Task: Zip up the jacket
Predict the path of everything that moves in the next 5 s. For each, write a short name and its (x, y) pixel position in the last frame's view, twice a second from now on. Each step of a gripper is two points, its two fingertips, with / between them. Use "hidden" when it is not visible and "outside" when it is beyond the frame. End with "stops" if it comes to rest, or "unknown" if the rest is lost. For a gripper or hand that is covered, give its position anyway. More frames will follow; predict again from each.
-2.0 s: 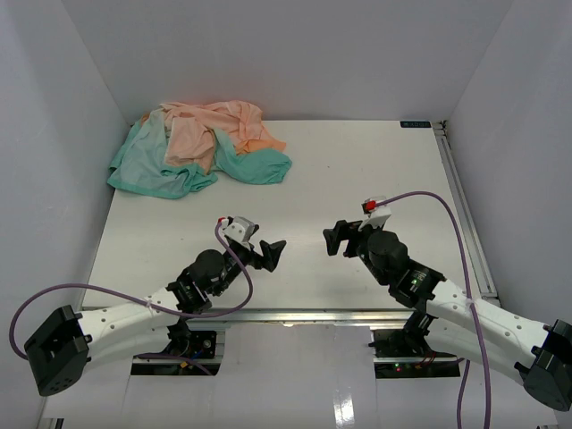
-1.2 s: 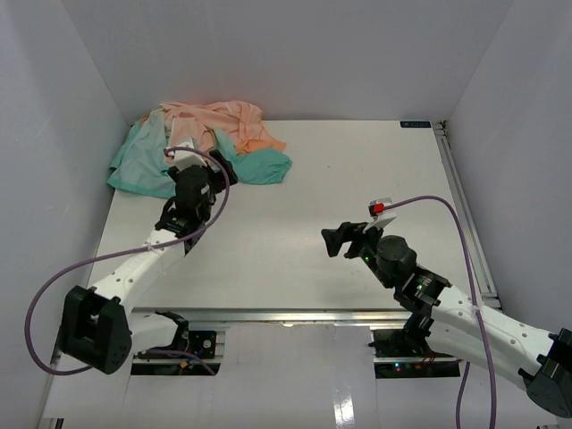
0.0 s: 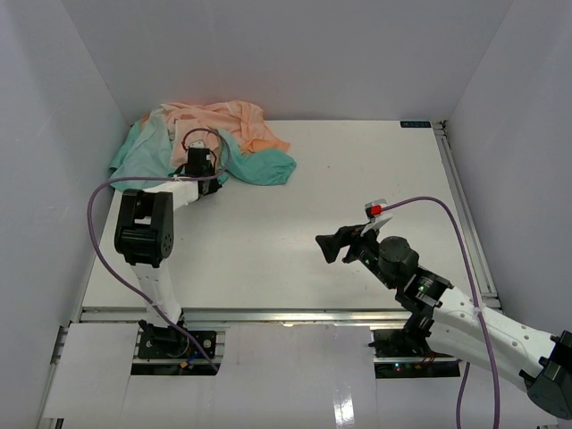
peach and teal jacket: (200, 150) (225, 169) (229, 172) (230, 173) (230, 173) (230, 173) (232, 175) (238, 178) (254, 183) (268, 188) (271, 189)
robot's left gripper: (213, 188)/(213, 188) (271, 245)/(271, 245) (257, 220)/(281, 221) (235, 221)/(258, 217) (226, 224)/(249, 220) (212, 215)/(232, 204) (165, 194)/(180, 177) (183, 203)/(189, 197) (231, 218)/(231, 218) (239, 225)/(258, 217) (271, 201)/(290, 199)
robot's right gripper: (317, 236)/(340, 228) (323, 230)/(347, 224) (311, 222)/(337, 217) (295, 203)/(314, 200) (278, 194)/(293, 192) (274, 201)/(284, 199) (284, 205)/(284, 205) (295, 218)/(295, 218) (325, 220)/(325, 220) (345, 217)/(345, 217) (321, 227)/(321, 227)

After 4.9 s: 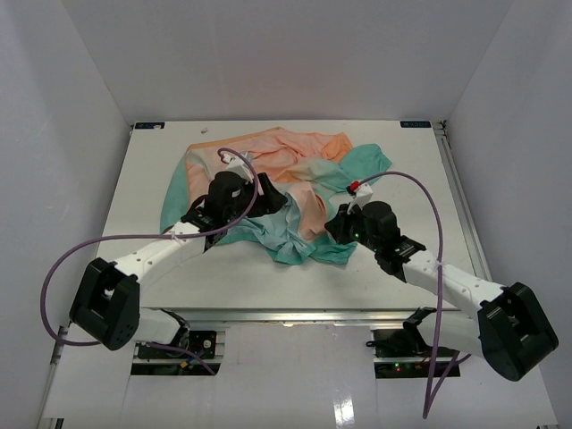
robot's left gripper: (267, 201)/(286, 199) (284, 209)/(300, 210) (286, 213)/(301, 215) (284, 215)/(300, 217) (288, 218)/(304, 221) (297, 223)/(312, 227) (312, 229)/(316, 230) (322, 226)/(322, 226) stops
robot's right gripper: (325, 225)/(325, 225) (306, 244)/(306, 244) (302, 244)/(304, 242) (295, 247)/(304, 241) (301, 240)/(311, 235) (323, 233)/(336, 230) (323, 236)/(336, 233) (313, 244)/(326, 237) (318, 239)/(328, 230) (314, 245)/(320, 238) (316, 242)/(324, 233)

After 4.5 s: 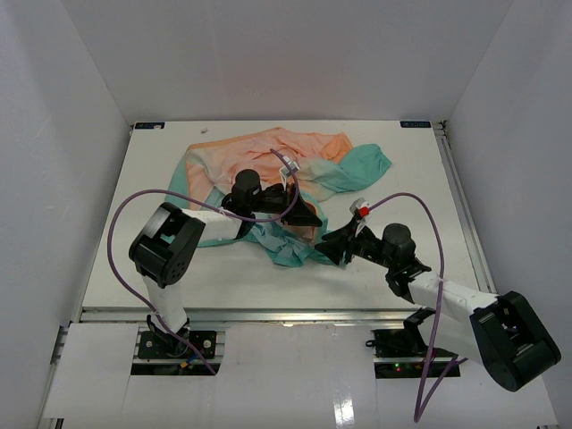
robot's left gripper: (322, 223)/(322, 223) (322, 225)/(322, 225) (322, 227)/(322, 227) (321, 228)/(321, 228) (321, 228)/(321, 228) (322, 226)/(322, 226) (320, 218)/(321, 221) (260, 193)/(275, 190) (167, 217)/(179, 206) (166, 215)/(182, 210) (168, 217)/(183, 214)

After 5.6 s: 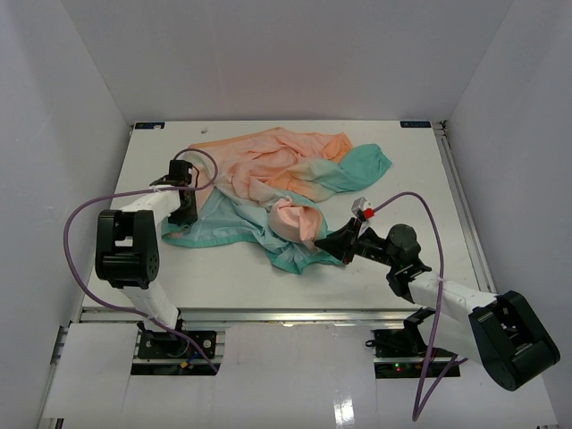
peach and teal jacket: (271, 194) (272, 194) (273, 194) (281, 194) (279, 195) (279, 196) (279, 196) (279, 196) (279, 196) (280, 196) (286, 196)
robot's left gripper: (178, 223)/(188, 222) (182, 220)/(184, 220) (195, 205)/(195, 205) (224, 187)/(224, 187) (224, 209)/(228, 207) (218, 212)/(227, 210) (231, 220)/(242, 219) (231, 222)/(241, 220) (234, 221)/(241, 219) (239, 221)/(239, 221) (264, 211)/(264, 211)

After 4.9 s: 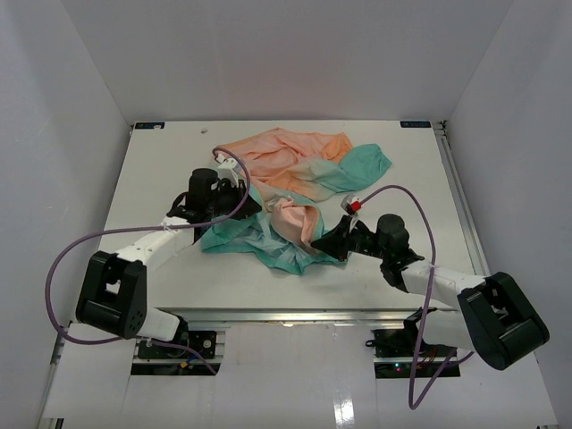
peach and teal jacket: (285, 196) (290, 198) (294, 200) (296, 202) stops
robot's left gripper: (261, 207)/(261, 207) (273, 222)/(273, 222) (277, 231)/(277, 231) (278, 240)/(278, 240) (280, 242)/(280, 242) (281, 242)/(281, 242) (281, 242)/(281, 242) (280, 236)/(280, 236) (280, 237)/(280, 237) stops
robot's right gripper: (311, 242)/(311, 242) (303, 245)/(303, 245) (296, 252)/(296, 252) (293, 252)/(293, 252) (291, 255)/(291, 255) (290, 254)/(290, 254) (289, 250)/(289, 250) (289, 248)/(289, 248) (289, 246)/(289, 246) stops

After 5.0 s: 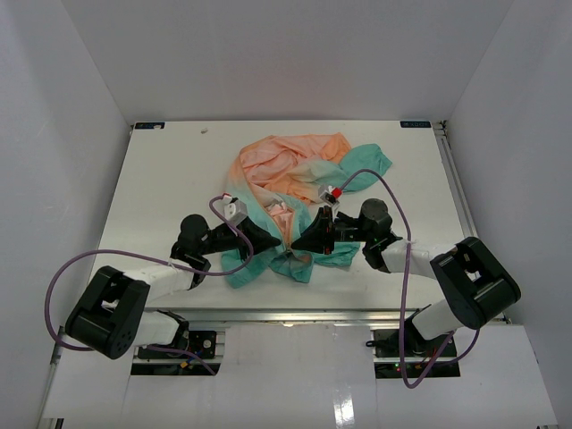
robot's left gripper: (281, 241)/(281, 241) (281, 240)/(282, 244) (282, 242)/(283, 250) (285, 238)/(287, 247) (289, 243)/(289, 244) (290, 243)/(290, 243) (290, 244)/(290, 247) stops

